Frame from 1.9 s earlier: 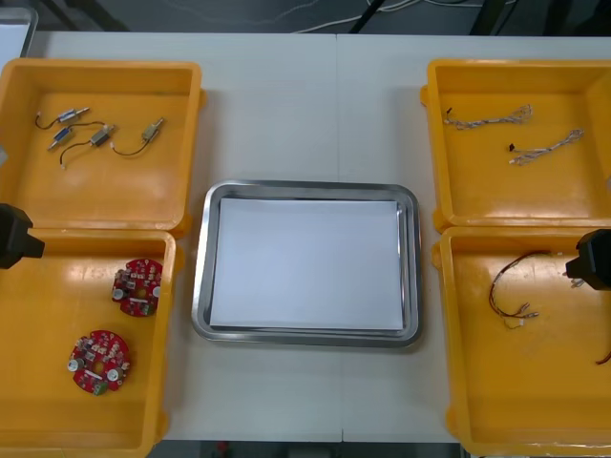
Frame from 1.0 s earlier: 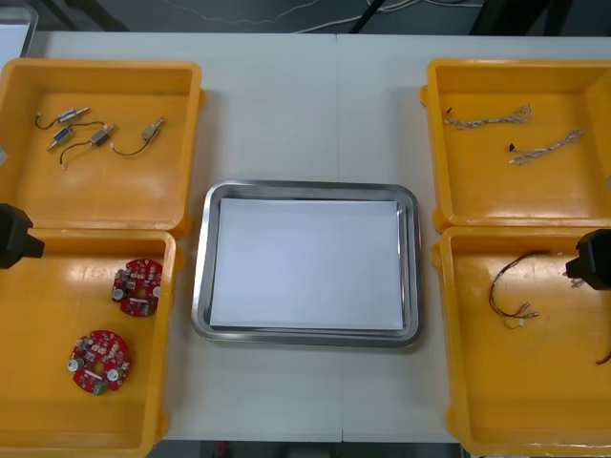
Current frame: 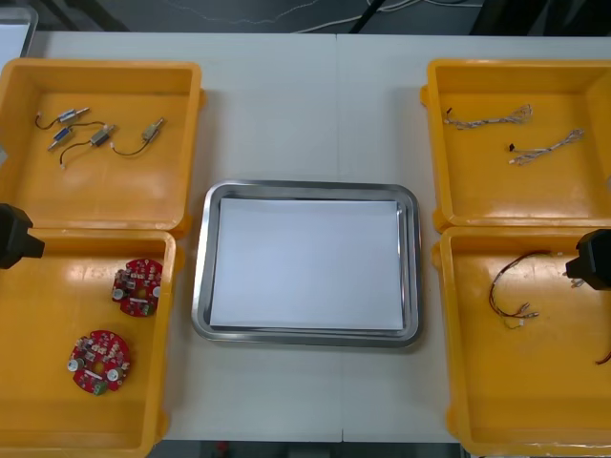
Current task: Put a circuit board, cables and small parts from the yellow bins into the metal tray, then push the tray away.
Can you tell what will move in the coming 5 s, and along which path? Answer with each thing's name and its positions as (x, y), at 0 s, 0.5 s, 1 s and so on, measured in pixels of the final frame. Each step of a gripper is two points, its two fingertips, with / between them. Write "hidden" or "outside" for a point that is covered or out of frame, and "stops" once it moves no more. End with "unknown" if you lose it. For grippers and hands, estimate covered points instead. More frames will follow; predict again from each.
robot's left gripper: (40, 251)/(2, 249) (40, 251)/(2, 249) (40, 251)/(2, 249) (40, 251)/(2, 249) (41, 255)/(3, 253) (46, 252)/(8, 251) (55, 262)/(24, 250) (38, 308)/(5, 298) (26, 326)/outside (46, 346)/(11, 337) (55, 367)/(24, 352)
robot's right gripper: (569, 273)/(607, 274) (569, 273)/(607, 274) (569, 273)/(607, 274) (569, 273)/(607, 274) (569, 273)/(607, 274) (570, 285)/(609, 287) outside (609, 310)/outside outside outside (608, 351)/outside

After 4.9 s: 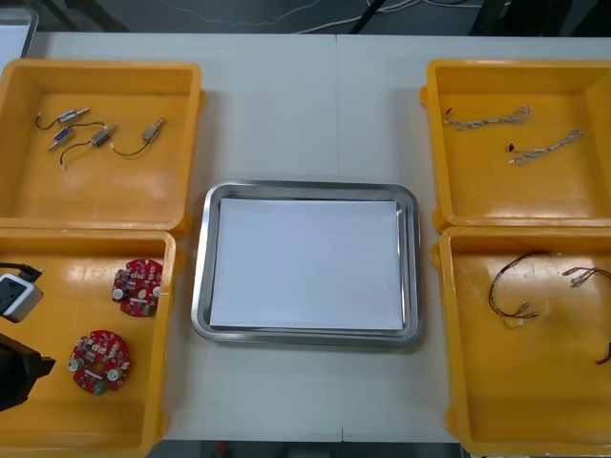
round red circuit board: (99, 363) (99, 363) (99, 363) (99, 363) (99, 363) (99, 363) (99, 363) (99, 363) (99, 363) (102, 361) (92, 346)
red and black wire harness: (598, 309) (598, 309) (598, 309) (595, 310) (580, 315) (565, 320) (555, 331) (547, 345) (544, 350) stops
robot's left gripper: (50, 364)/(19, 349) (73, 371)/(45, 356) (82, 378)/(55, 362) (90, 384)/(63, 368) (93, 396)/(66, 379) (103, 398)/(77, 380) (110, 403)/(83, 385) (114, 401)/(89, 383) (112, 400)/(88, 382) (105, 393)/(95, 387) (103, 387)/(99, 384)
robot's right gripper: (609, 350)/outside (595, 353)/outside (588, 355)/outside (604, 357)/(605, 357) (598, 359)/(599, 359) (587, 372)/(587, 372) (572, 390)/(573, 390) (563, 400)/(594, 406) (556, 372)/(593, 378) (548, 339)/(581, 346) (542, 332)/(574, 340)

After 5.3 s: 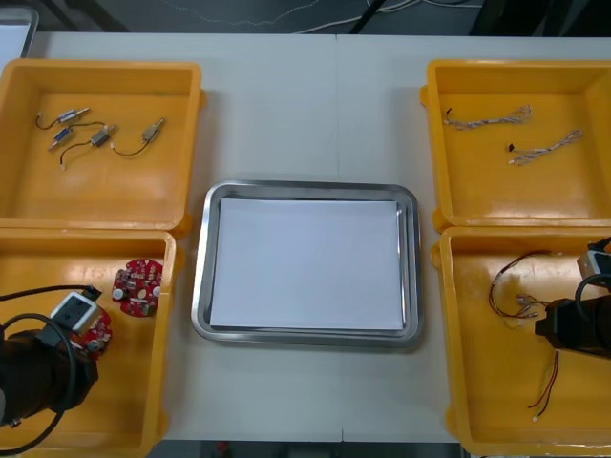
round red circuit board: (81, 332) (49, 304) (30, 281) (53, 267) (87, 257) (126, 251) (174, 251) (213, 261) (230, 270) (239, 276) hidden
red and black wire harness: (544, 350) (544, 350) (543, 351) (544, 353) (546, 354) (563, 348) (581, 319) (579, 291) (564, 279) (547, 272) (544, 272)
robot's left gripper: (84, 361)/(80, 359) (54, 337)/(49, 335) (40, 312)/(34, 311) (41, 299)/(36, 297) (93, 286)/(87, 286) (143, 284)/(137, 283) (190, 285)/(185, 285) (232, 287)/(227, 287) (243, 298)/(238, 298) (252, 302)/(247, 302) (259, 315)/(254, 315)
robot's right gripper: (536, 330)/(568, 337) (533, 335)/(564, 342) (536, 335)/(562, 341) (548, 338)/(549, 338) (550, 342)/(551, 342) (578, 335)/(579, 335) (602, 304)/(603, 304) (599, 276)/(600, 276) (561, 245)/(562, 244) (551, 248)/(552, 247) (556, 249)/(557, 249)

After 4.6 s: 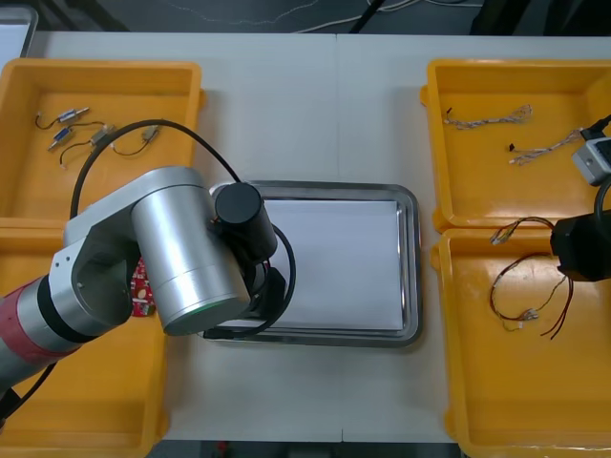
round red circuit board: (241, 277) hidden hidden hidden hidden hidden hidden hidden (251, 288) stops
red and black wire harness: (544, 271) (544, 272) (544, 273) (544, 273) (544, 273) (544, 272) (542, 272) (511, 269) (467, 276) (424, 289) (392, 290)
robot's left gripper: (253, 304)/(248, 303) (259, 319)/(254, 318) (257, 312)/(252, 312) (261, 315)/(256, 315) (262, 314)/(258, 314) (274, 312)/(255, 310) (280, 312)/(249, 309) (278, 298)/(244, 295) (213, 255)/(178, 258) (134, 235)/(100, 232) (96, 213)/(60, 215)
robot's right gripper: (553, 248)/(554, 248) (555, 250)/(556, 250) (554, 250)/(555, 250) (554, 250)/(555, 250) (554, 250)/(555, 250) (553, 250)/(554, 249) (553, 249)/(554, 249) (527, 245)/(528, 245) (465, 254)/(465, 253) (414, 276)/(414, 276) (383, 270)/(384, 270)

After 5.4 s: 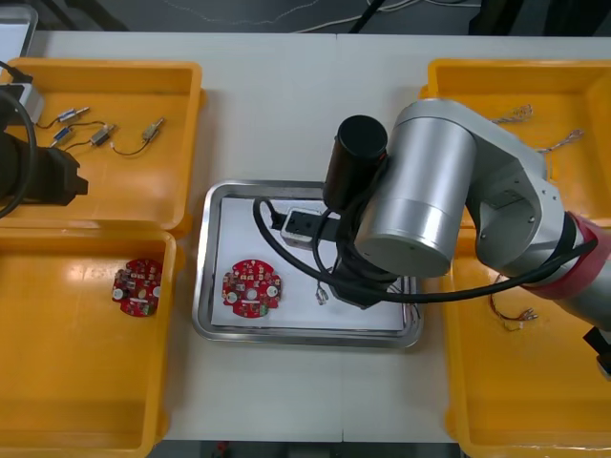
red and black wire harness: (365, 291) (352, 298) (346, 301) stops
robot's left gripper: (85, 188)/(50, 189) (73, 170)/(38, 171) (78, 153)/(45, 155) (92, 151)/(61, 149) (86, 139)/(54, 136) (81, 129)/(49, 127) (85, 129)/(53, 127) (82, 116)/(51, 112) (81, 119)/(52, 108) (81, 118)/(53, 106) (57, 136)/(28, 126)
robot's right gripper: (352, 274)/(353, 273) (335, 289)/(335, 288) (329, 292)/(330, 290) (327, 299)/(335, 273) (334, 276)/(347, 246) (358, 226)/(387, 209) (428, 184)/(461, 182) (512, 154)/(548, 160) (554, 161)/(592, 165) (559, 131)/(595, 138) (572, 115)/(607, 121)

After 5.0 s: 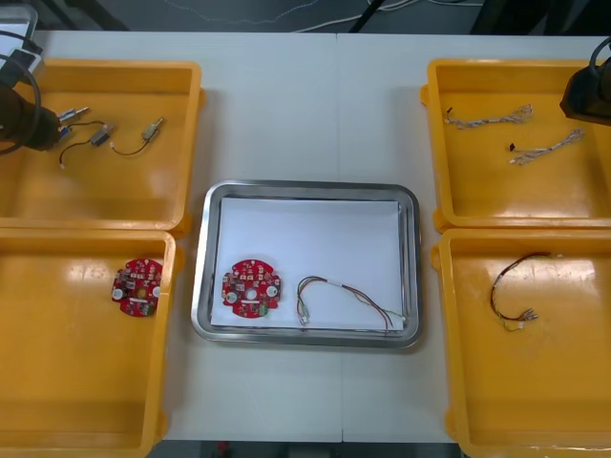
twisted white cable: (545, 148) (545, 148) (545, 148) (545, 148) (545, 149) (540, 152) (531, 156) (523, 162) (514, 168) stops
robot's left gripper: (57, 136)/(28, 126) (56, 139)/(27, 130) (71, 144)/(42, 135) (74, 137)/(45, 128) (69, 136)/(40, 127) (70, 132)/(41, 125) (80, 136)/(52, 128) (83, 137)/(56, 130) (82, 135)/(54, 129) (83, 136)/(56, 131) (82, 139)/(56, 135)
robot's right gripper: (572, 115)/(607, 121) (547, 113)/(578, 122) (548, 121)/(573, 137) (538, 139)/(562, 155) (529, 152)/(542, 162) (529, 155)/(530, 155) (522, 166)/(522, 167) (505, 163)/(526, 177) (503, 162)/(529, 175) (505, 164)/(531, 177) (508, 166)/(523, 174)

